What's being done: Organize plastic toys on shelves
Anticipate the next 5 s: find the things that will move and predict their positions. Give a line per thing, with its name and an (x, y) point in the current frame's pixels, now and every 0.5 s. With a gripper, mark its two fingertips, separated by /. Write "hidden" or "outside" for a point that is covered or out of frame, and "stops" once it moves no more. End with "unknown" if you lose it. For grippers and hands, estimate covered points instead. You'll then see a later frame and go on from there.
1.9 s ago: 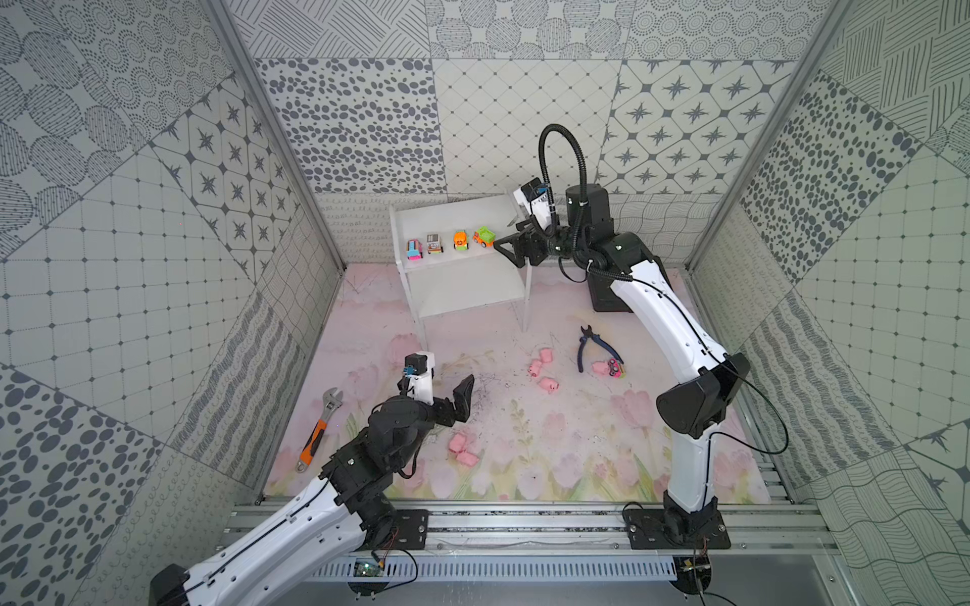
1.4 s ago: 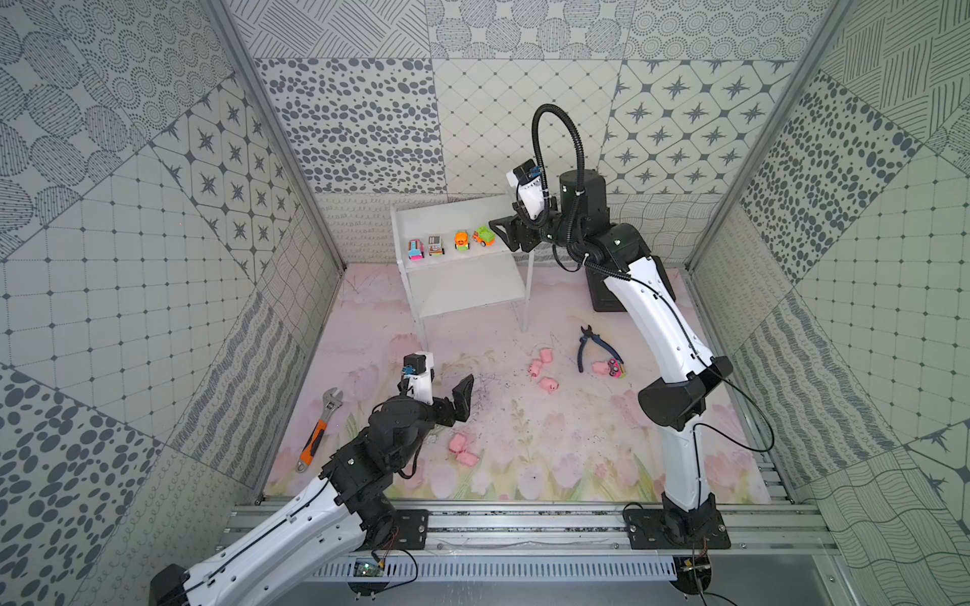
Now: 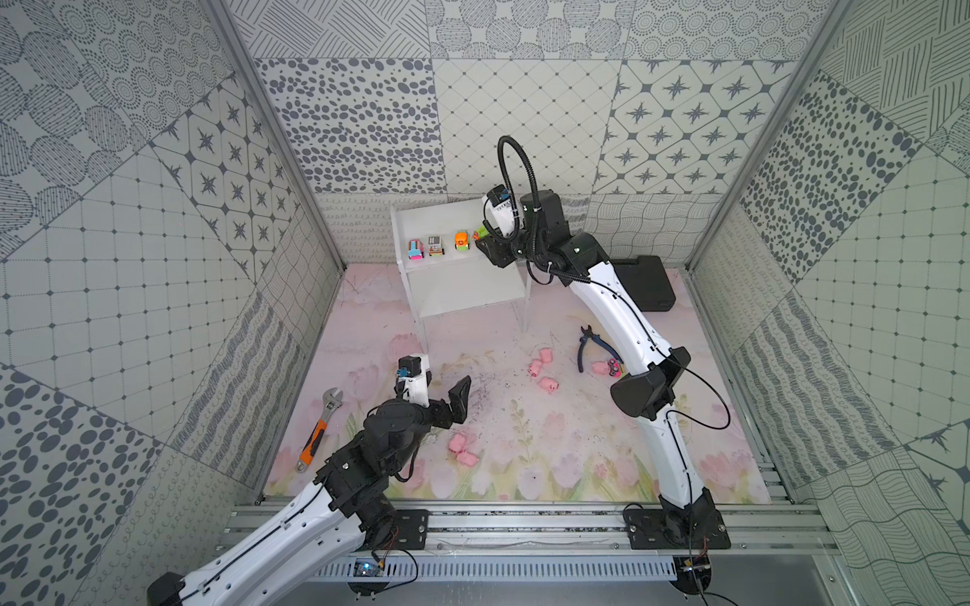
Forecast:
robot's left gripper: (431, 373)/(469, 379) (430, 374)/(467, 380) (428, 376)/(465, 381) (427, 377)/(464, 383) (426, 378)/(463, 384) (426, 378)/(463, 384) (426, 378)/(463, 384) (429, 378)/(466, 383) (467, 385)/(499, 389) (495, 390)/(522, 385) (486, 396)/(511, 387)
robot's right gripper: (476, 243)/(491, 234) (474, 243)/(487, 236) (477, 240)/(492, 234) (474, 242)/(487, 237) (475, 242)/(488, 237) (470, 243)/(487, 238) (469, 243)/(487, 238) (494, 247)/(514, 237) (602, 343)/(617, 347) (613, 367)/(628, 377) (611, 360)/(629, 366)

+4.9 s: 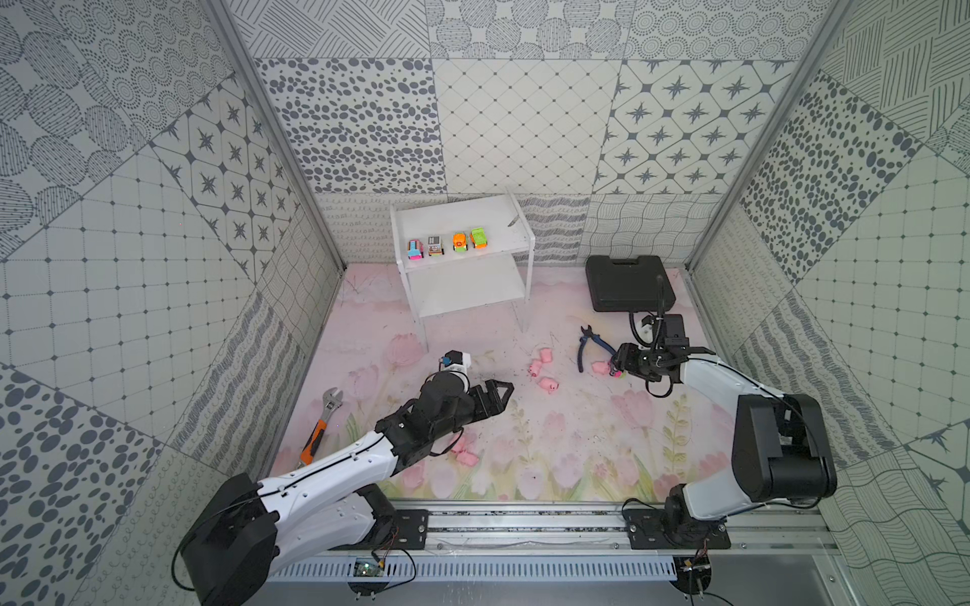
pink and green toy truck: (615, 368) (615, 368) (615, 368) (588, 371) (560, 374) (536, 382) hidden hidden hidden (530, 373) (532, 361)
robot's left gripper: (487, 396)/(512, 387) (483, 396)/(509, 386) (481, 394)/(508, 385) (481, 387)/(507, 380) (481, 361)/(506, 354) (506, 371)/(523, 364) (526, 395)/(540, 389) (535, 401)/(543, 397) (536, 400)/(542, 396) (522, 384)/(528, 384) (522, 365)/(527, 370)
robot's right gripper: (612, 360)/(630, 367) (612, 363)/(629, 367) (612, 372)/(629, 373) (619, 374)/(631, 374) (563, 365)/(571, 355) (536, 398)/(539, 382) (536, 400)/(537, 384) (537, 401)/(538, 385) (537, 404)/(539, 380) (570, 373)/(589, 343) (562, 364)/(554, 344)

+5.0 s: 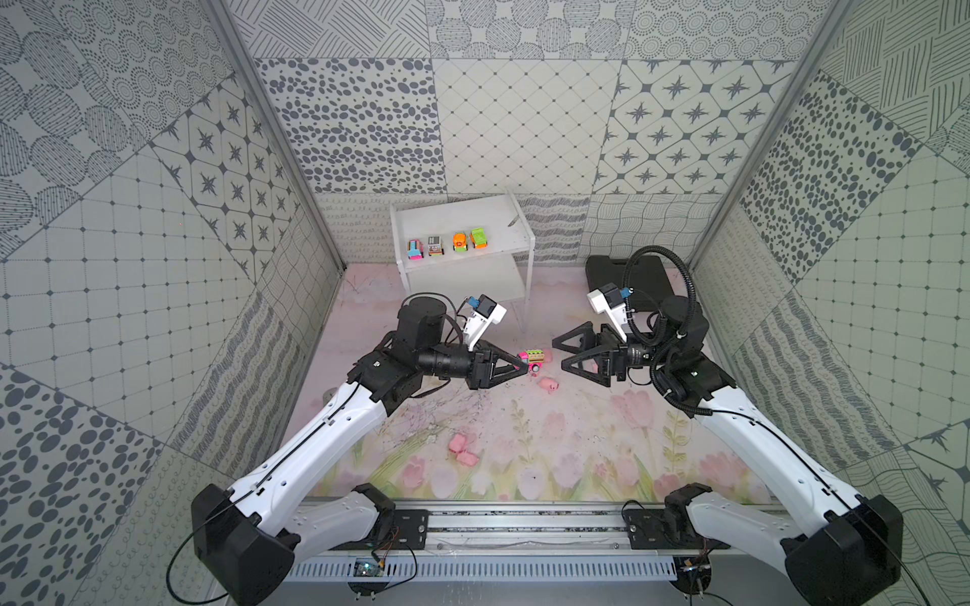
pink and green toy truck: (532, 361) (536, 359) (537, 359) (538, 349) (531, 311) (503, 238) (500, 231) (501, 233) (501, 235) (502, 236) hidden
robot's left gripper: (522, 365)/(527, 370) (527, 364)/(531, 369) (529, 364)/(533, 368) (529, 362)/(533, 369) (468, 356)/(490, 365) (436, 386)/(458, 377) stops
robot's right gripper: (562, 364)/(554, 344) (550, 364)/(543, 345) (542, 362)/(539, 352) (542, 359)/(539, 352) (542, 314)/(544, 307) (497, 241)/(508, 236) (497, 226)/(509, 222) (495, 231)/(507, 227) (494, 237)/(510, 232) (493, 241)/(515, 233) (508, 229)/(543, 214)

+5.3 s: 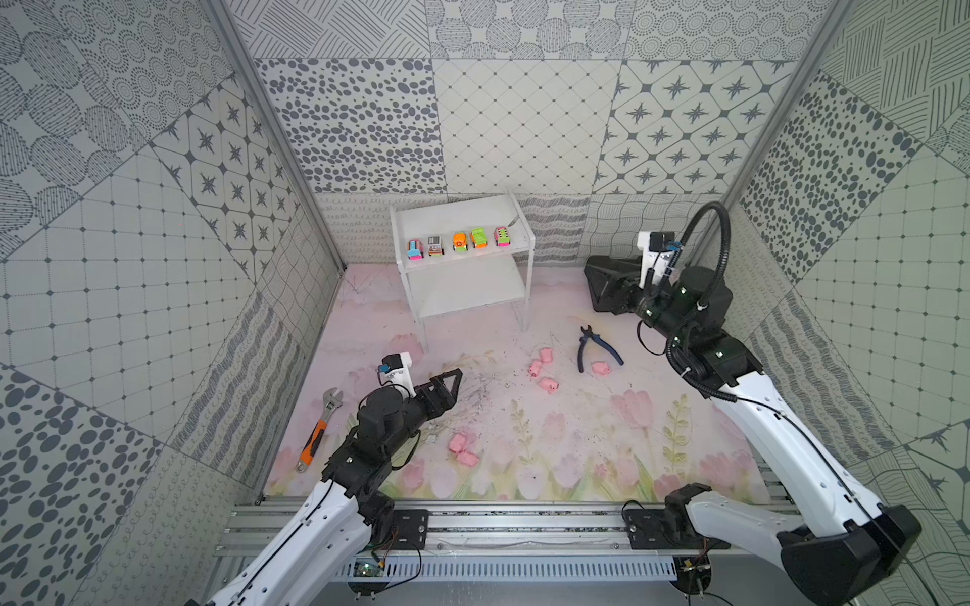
pink toy pig: (458, 442) (458, 442) (458, 442) hidden hidden (487, 398) (522, 372) (539, 361) (542, 359) stops
robot's left gripper: (439, 382)/(460, 372) (443, 401)/(464, 385) (442, 440)/(460, 427) (442, 453)/(462, 443) (454, 447)/(460, 444) (482, 405)/(486, 404) (522, 367)/(524, 371) (536, 361)/(537, 365) (530, 351)/(536, 381) (479, 352)/(503, 362) (515, 346)/(521, 336)
robot's right gripper: (583, 269)/(608, 265) (569, 374)/(584, 377) (559, 381)/(573, 380) (557, 384)/(570, 383) (556, 381)/(569, 380) (561, 359)/(569, 363) (546, 354)/(546, 361) (541, 360)/(542, 365) (539, 363)/(539, 365) (561, 361)/(562, 355) (553, 374)/(556, 363)

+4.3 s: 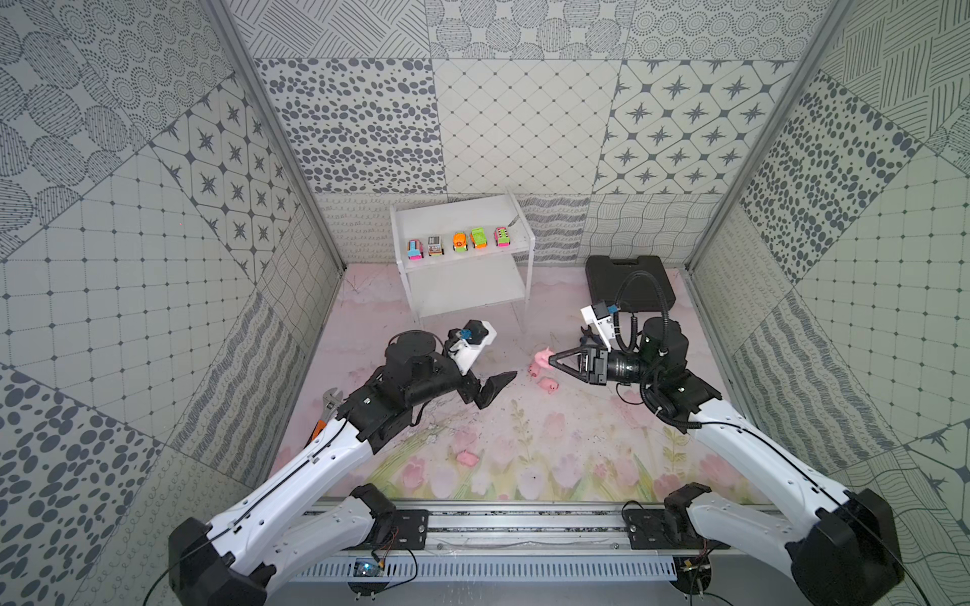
pink toy pig: (543, 358) (546, 358) (548, 358) (551, 357) (552, 354) (546, 346) (547, 344) (545, 343) (510, 340) (449, 334) (426, 323)
robot's left gripper: (490, 340)/(516, 375) (500, 352)/(512, 345) (537, 347)/(540, 339) (549, 354)/(549, 348) (550, 348)/(550, 347) (542, 338)/(542, 337) (543, 337)/(543, 336) (543, 338)/(543, 336) (444, 341)/(452, 329) (356, 395)/(376, 377) (327, 416)/(354, 397)
robot's right gripper: (549, 361)/(550, 360) (554, 371)/(556, 361) (554, 372)/(557, 360) (553, 364)/(556, 353) (551, 369)/(561, 343) (563, 361)/(570, 345) (552, 356)/(557, 342) (551, 350)/(552, 347) (510, 357)/(512, 354) (445, 330)/(449, 328) (426, 317)/(431, 315)

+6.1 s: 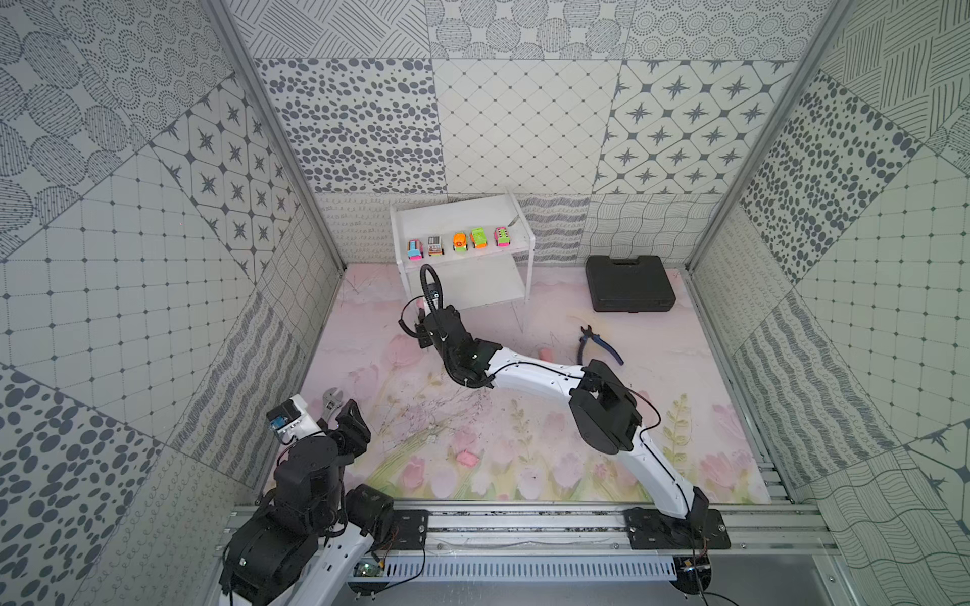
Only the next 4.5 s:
pink toy pig: (467, 458) (467, 458) (467, 458) (467, 458) (467, 458) (467, 458) (469, 454) (475, 446) (487, 423) (521, 367)
robot's left gripper: (324, 420)/(353, 402) (324, 420)/(354, 402) (328, 420)/(357, 403) (392, 417)/(413, 405) (440, 445)/(451, 434) (447, 465)/(458, 452) (456, 463)/(465, 450) (466, 456)/(468, 452) (478, 421)/(480, 419) (514, 359)/(515, 357)
robot's right gripper: (421, 308)/(432, 305) (418, 313)/(435, 307) (438, 339)/(460, 327) (521, 356)/(538, 345) (537, 413)/(550, 405) (539, 411)/(552, 403) (536, 416)/(549, 408) (536, 418)/(548, 409) (553, 390)/(560, 381) (546, 380)/(547, 372)

